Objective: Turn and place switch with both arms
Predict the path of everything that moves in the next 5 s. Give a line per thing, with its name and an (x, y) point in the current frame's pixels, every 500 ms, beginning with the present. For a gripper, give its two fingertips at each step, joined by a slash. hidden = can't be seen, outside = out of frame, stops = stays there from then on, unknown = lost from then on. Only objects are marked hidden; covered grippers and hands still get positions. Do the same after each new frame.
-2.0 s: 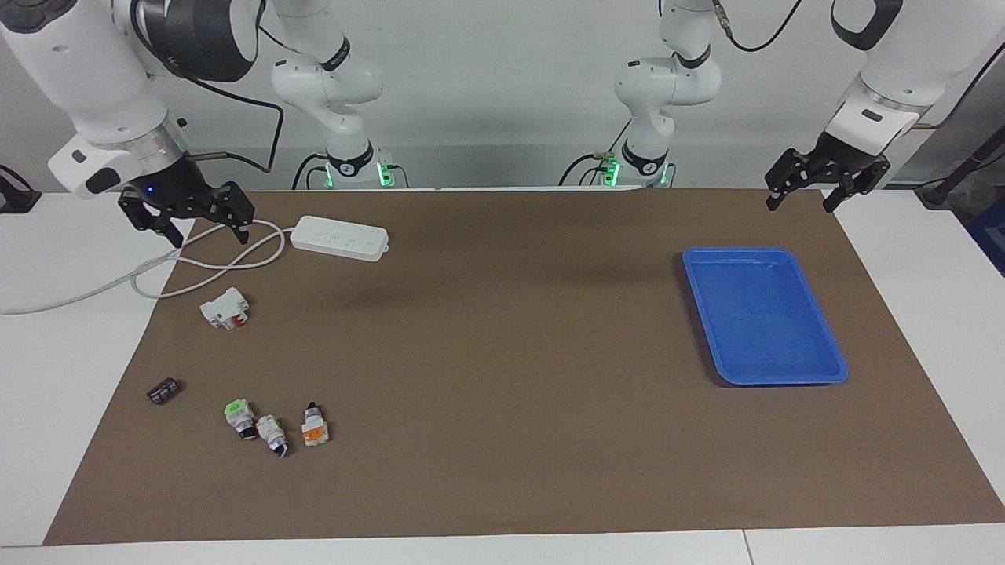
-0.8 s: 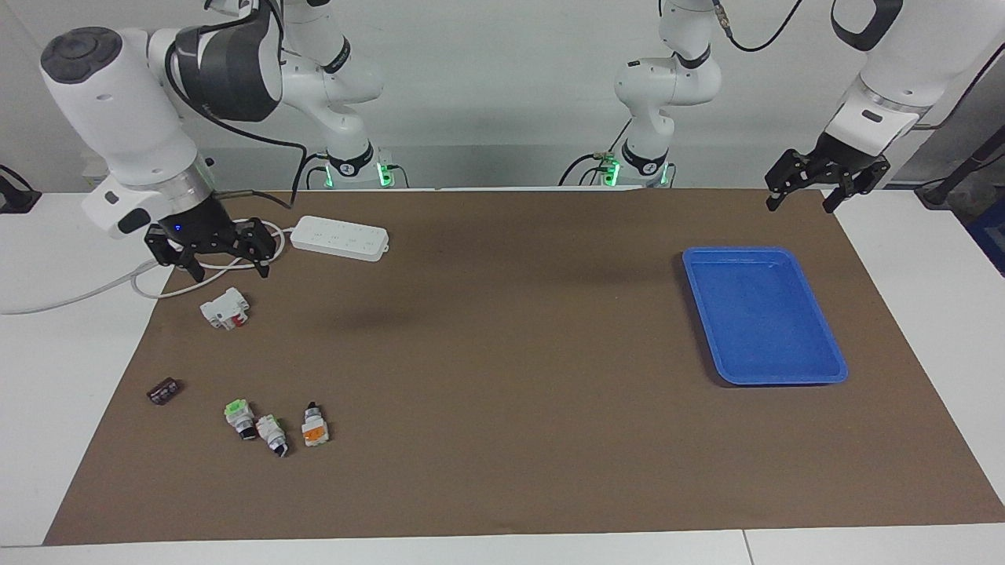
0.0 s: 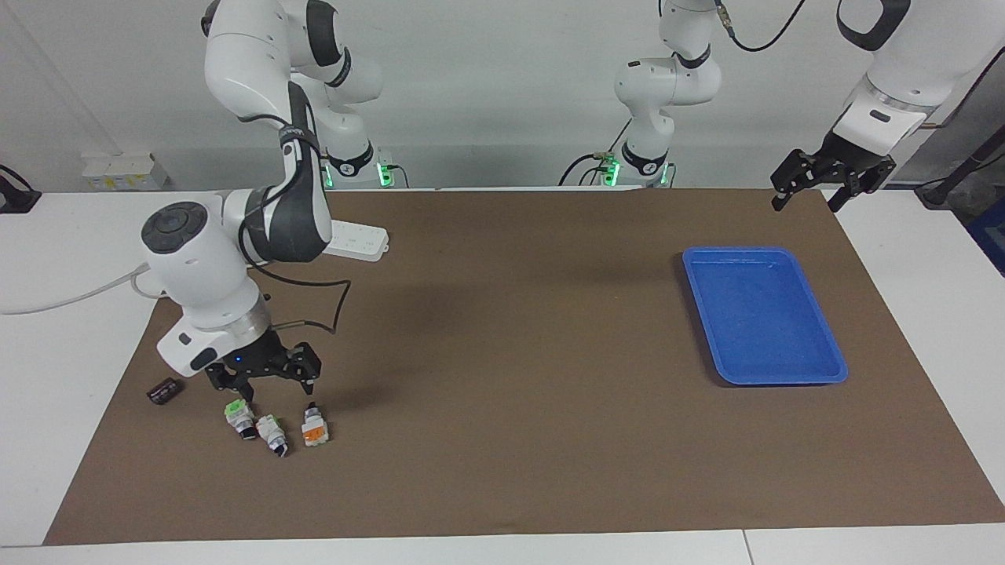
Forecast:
robot's right gripper: (252, 398)/(308, 391) (266, 422)/(319, 411) (233, 437)/(287, 418) (248, 446)/(293, 423) (246, 440)/(287, 420) (260, 439)/(296, 421) (260, 437)/(291, 422) (259, 435)/(285, 422) stops

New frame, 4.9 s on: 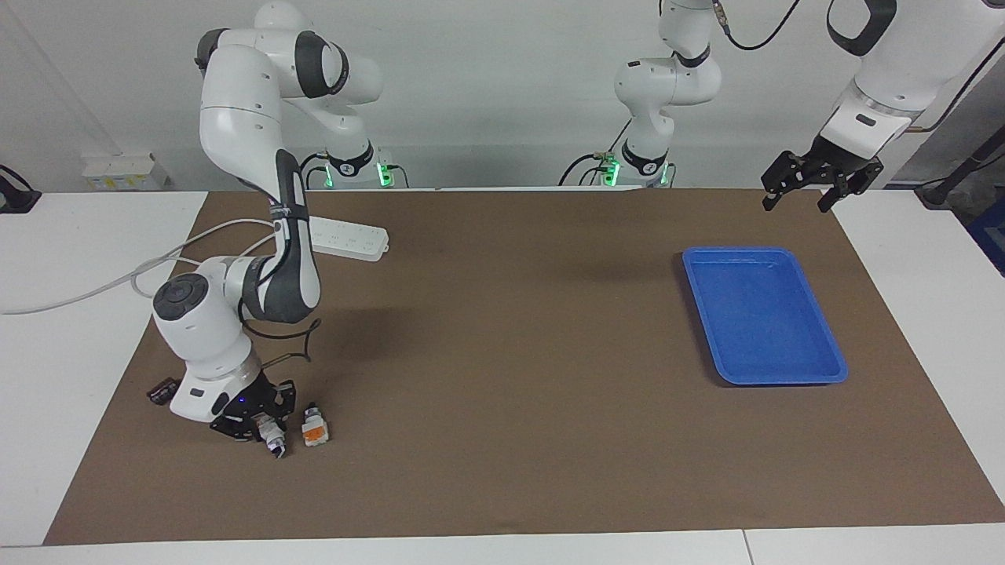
white and orange rotary switch with black knob: (272, 435) (270, 435) (270, 435) (286, 422) (383, 346) (457, 290) (534, 243) (589, 203) (618, 176) stops
robot's left gripper: (770, 206)/(821, 207) (770, 206)/(821, 207) (770, 206)/(821, 207) (774, 205)/(824, 204) (780, 200)/(828, 195) (758, 190)/(801, 182) (717, 196)/(750, 185) (652, 205)/(674, 193) (652, 183)/(662, 177) (656, 171)/(661, 167) (653, 174)/(655, 171)
robot's right gripper: (259, 438)/(282, 428) (262, 438)/(281, 430) (263, 437)/(281, 430) (279, 427)/(297, 417) (372, 348)/(387, 334) (445, 303)/(456, 289) (520, 252)/(526, 239) (587, 210)/(588, 198) (612, 186)/(611, 175) stops

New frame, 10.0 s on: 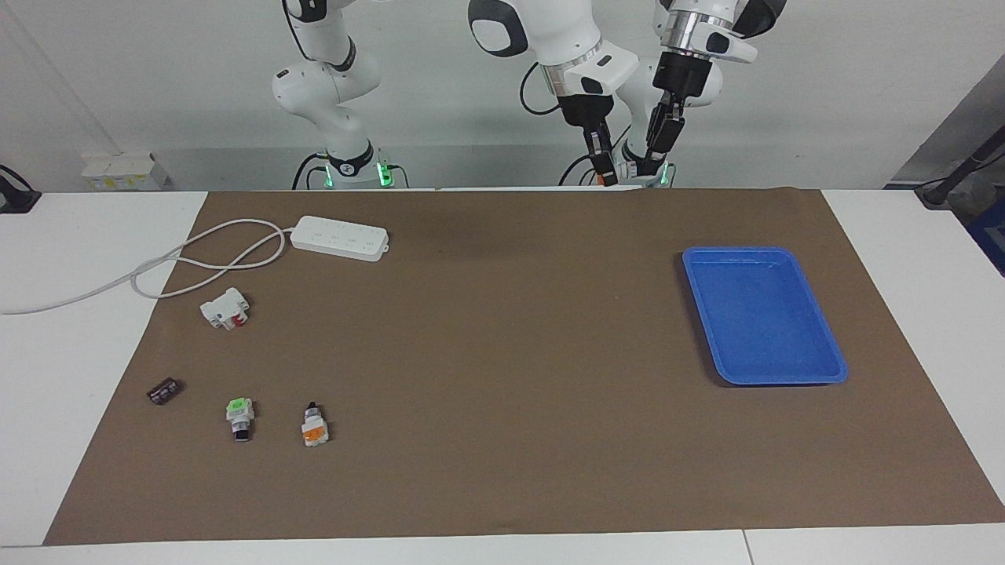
robot's left gripper: (650, 173)/(648, 171) (649, 173)/(646, 170) (648, 173)/(645, 170) (644, 171)/(643, 170) (644, 171)/(643, 170) (641, 175)/(639, 173) (640, 176)/(638, 173) (634, 182)/(632, 178) stops

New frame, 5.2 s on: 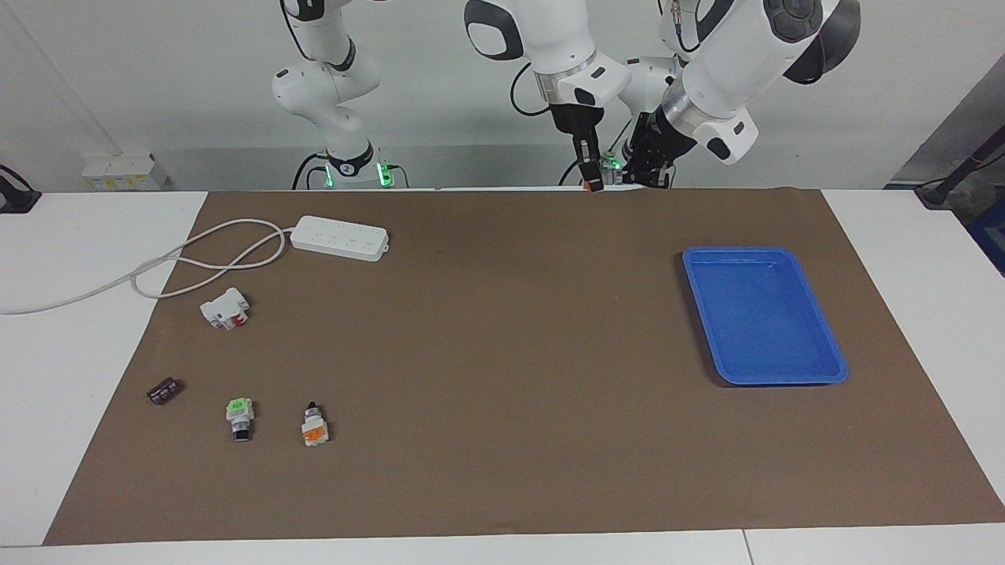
white and orange rotary switch with black knob: (606, 180) (605, 179) (606, 175) (606, 174) (606, 174) (606, 174) (602, 172) (597, 169) (592, 166) (590, 165) (611, 176)
robot's left gripper: (627, 181)/(627, 176) (625, 179)/(625, 174) (626, 175)/(626, 170) (625, 174)/(625, 169) (625, 174)/(625, 169) (626, 174)/(625, 169) (609, 166)/(609, 161) (608, 165)/(608, 160) (608, 165)/(608, 160) (609, 166)/(609, 161) (626, 174)/(626, 169)
robot's right gripper: (598, 190)/(596, 178) (596, 188)/(594, 176) (597, 184)/(595, 172) (596, 184)/(594, 172) (596, 183)/(594, 172) (596, 183)/(595, 171) (608, 181)/(608, 153) (608, 182)/(607, 149) (608, 182)/(607, 149) (607, 183)/(607, 150) (599, 192)/(602, 159)

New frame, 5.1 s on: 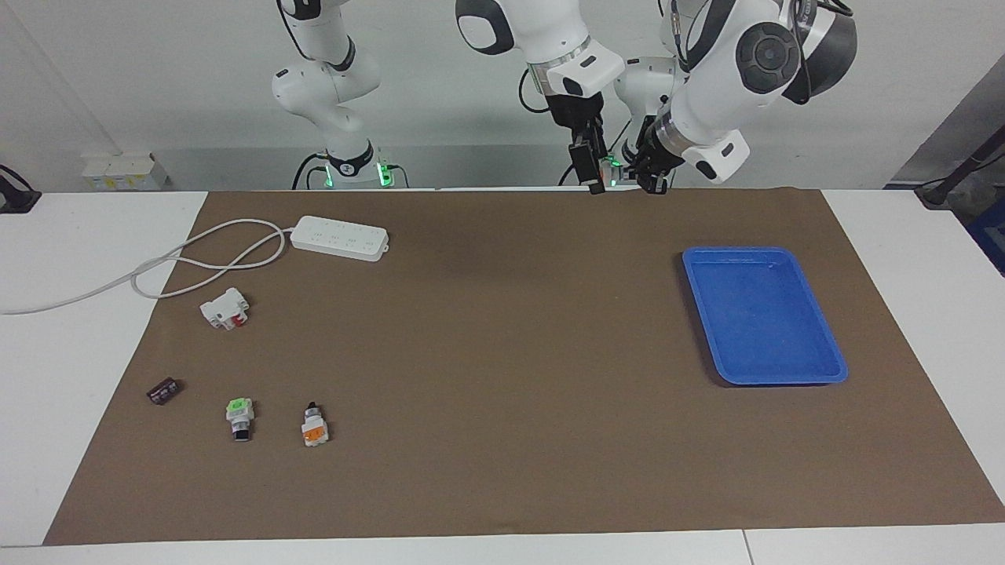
white and orange rotary switch with black knob: (616, 179) (663, 195) (711, 224) (745, 249) (772, 267) (790, 280) (789, 296) (779, 307) stops
robot's left gripper: (634, 177)/(634, 172) (682, 194)/(682, 189) (734, 227)/(733, 223) (776, 255)/(775, 251) (798, 269)/(797, 265) (820, 280)/(819, 276) (816, 296)/(815, 291) (803, 303)/(803, 299) (803, 301)/(801, 287) (799, 316)/(802, 275) (804, 311)/(818, 270)
robot's right gripper: (598, 193)/(602, 159) (597, 195)/(600, 161) (572, 214)/(581, 179) (474, 270)/(502, 232) (342, 312)/(395, 279) (273, 292)/(336, 271) (216, 240)/(281, 228) (216, 238)/(277, 230) (249, 244)/(309, 236) (249, 247)/(309, 238) (257, 247)/(318, 238)

